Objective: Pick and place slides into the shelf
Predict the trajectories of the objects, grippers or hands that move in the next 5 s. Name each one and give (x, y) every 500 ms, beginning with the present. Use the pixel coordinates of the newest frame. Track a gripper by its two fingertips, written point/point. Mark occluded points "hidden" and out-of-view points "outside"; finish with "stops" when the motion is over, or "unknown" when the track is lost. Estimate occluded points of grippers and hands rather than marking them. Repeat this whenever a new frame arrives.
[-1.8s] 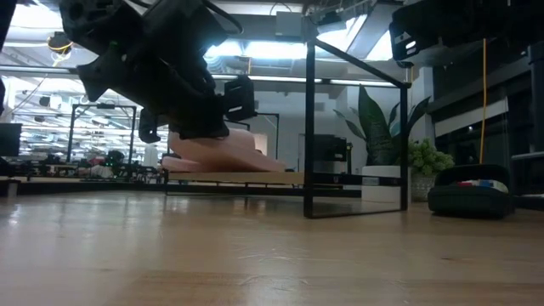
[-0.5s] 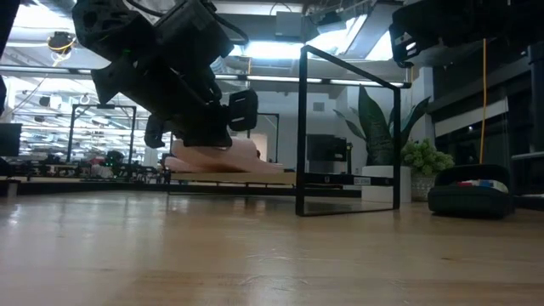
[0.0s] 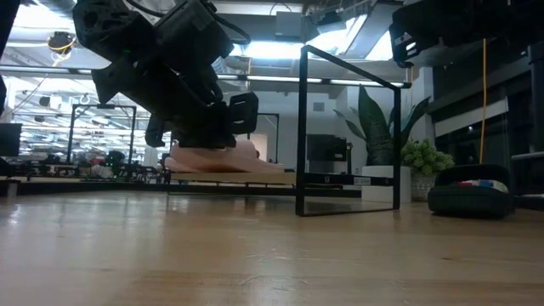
robot's left gripper: (225, 145)/(234, 143) (225, 143)/(234, 143) (226, 142)/(234, 145) (217, 135)/(224, 139) (224, 140)/(231, 144) (237, 160)/(237, 160) (228, 161)/(228, 161) (219, 156)/(219, 156) (224, 144)/(224, 144) (227, 129)/(227, 129) (218, 159)/(218, 159)
robot's right gripper: (396, 23)/(393, 25) (396, 23)/(394, 25) (396, 23)/(394, 25) (397, 24)/(394, 26) (404, 15)/(401, 17) (403, 11)/(400, 13) stops

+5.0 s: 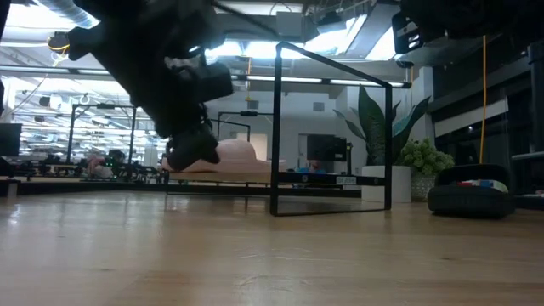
robot's left gripper: (218, 159)/(218, 159) (199, 163)/(199, 163) (192, 163)/(192, 163) (192, 140)/(192, 140) (197, 95)/(197, 95) (189, 59)/(189, 59) (169, 66)/(169, 66) (155, 86)/(155, 86) (159, 96)/(159, 96) stops
robot's right gripper: (404, 11)/(401, 13) (404, 11)/(401, 12) (404, 11)/(401, 12) (404, 11)/(401, 13) (404, 11)/(401, 13) (402, 3)/(399, 5) outside (389, 2)/(387, 4) (385, 0)/(383, 2) (375, 8)/(373, 10) outside/(386, 2)

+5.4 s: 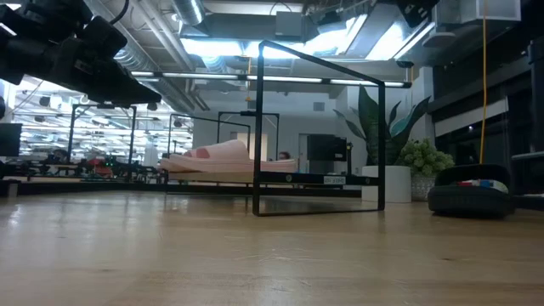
robot's right gripper: (390, 2)/(388, 4) (398, 3)/(396, 5) outside outside outside (479, 17)/(478, 19) outside outside outside outside outside

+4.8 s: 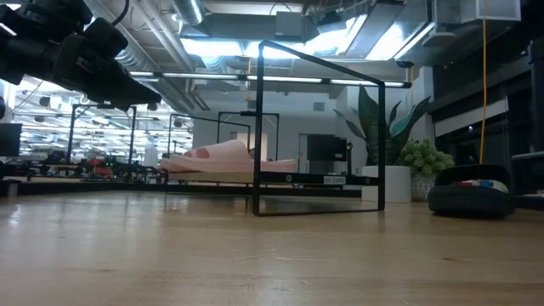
black slide sandal: hidden hidden hidden hidden hidden hidden hidden hidden (490, 94) (412, 28) (347, 5)
robot's right gripper: outside outside outside outside outside outside outside outside (503, 80)/(503, 79) outside outside

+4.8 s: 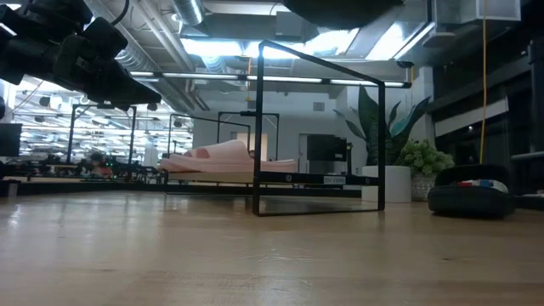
black slide sandal: (347, 5) hidden (279, 7) (272, 10) (275, 18) (271, 49) (265, 84) (266, 102) (262, 114) (258, 138) (252, 147)
robot's right gripper: outside outside outside outside outside (249, 63)/(249, 63) (250, 90)/(249, 89) (252, 84)/(251, 83) (247, 97)/(247, 97) (245, 118)/(245, 118) (245, 133)/(239, 131)

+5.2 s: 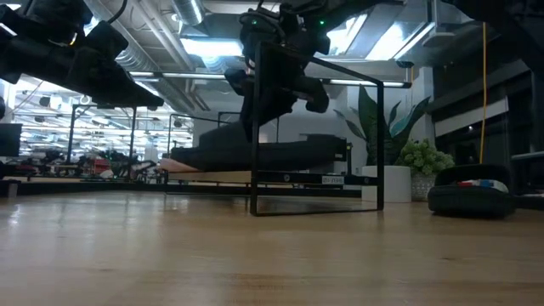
robot's left gripper: (163, 103)/(163, 103) (163, 103)/(163, 103) (163, 103)/(163, 103) (163, 103)/(163, 103) (163, 103)/(163, 103) (161, 100)/(161, 100) (161, 98)/(161, 98) (159, 92)/(159, 92) (169, 60)/(166, 53) (175, 77)/(173, 59) (190, 89)/(190, 72)
robot's right gripper: (247, 134)/(241, 132) (253, 135)/(240, 133) (267, 121)/(254, 120) (248, 66)/(247, 66) (274, 29)/(274, 29) outside (314, 17)/(314, 17) (354, 15)/(354, 15) (372, 52)/(372, 52) (387, 42)/(387, 42) (389, 47)/(387, 48)

